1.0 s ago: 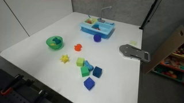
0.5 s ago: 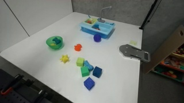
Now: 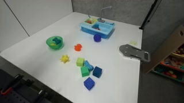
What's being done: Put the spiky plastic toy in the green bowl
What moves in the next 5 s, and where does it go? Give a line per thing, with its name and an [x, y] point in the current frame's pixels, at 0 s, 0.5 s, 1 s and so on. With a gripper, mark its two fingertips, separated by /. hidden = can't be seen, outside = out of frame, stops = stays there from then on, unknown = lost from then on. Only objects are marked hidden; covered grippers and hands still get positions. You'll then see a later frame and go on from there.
yellow spiky plastic toy: [65, 59] [65, 59] [65, 59] [65, 59] [65, 59] [65, 59] [65, 59] [65, 59] [65, 59] [65, 57] [65, 53]
gripper: outside [1, 7]/outside [30, 20]/[15, 17] [47, 32]/[34, 29] [57, 43]/[47, 39] [59, 46]/[49, 42] [60, 47]/[50, 43] [64, 52]/[55, 48] [67, 56]/[59, 53] [69, 59]/[61, 57] [69, 60]/[63, 59]

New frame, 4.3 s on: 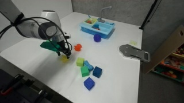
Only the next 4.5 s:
yellow spiky plastic toy: [65, 59] [65, 54] [65, 50] [63, 45] [55, 39] [54, 42] [54, 43] stops
gripper: [68, 58]/[60, 56] [69, 60]/[62, 58] [69, 57]/[64, 56] [66, 46]/[63, 45] [58, 40]/[53, 39] [55, 41]/[49, 40] [58, 43]/[48, 41] [60, 41]/[51, 37] [58, 33]/[50, 29] [45, 19]/[37, 16]

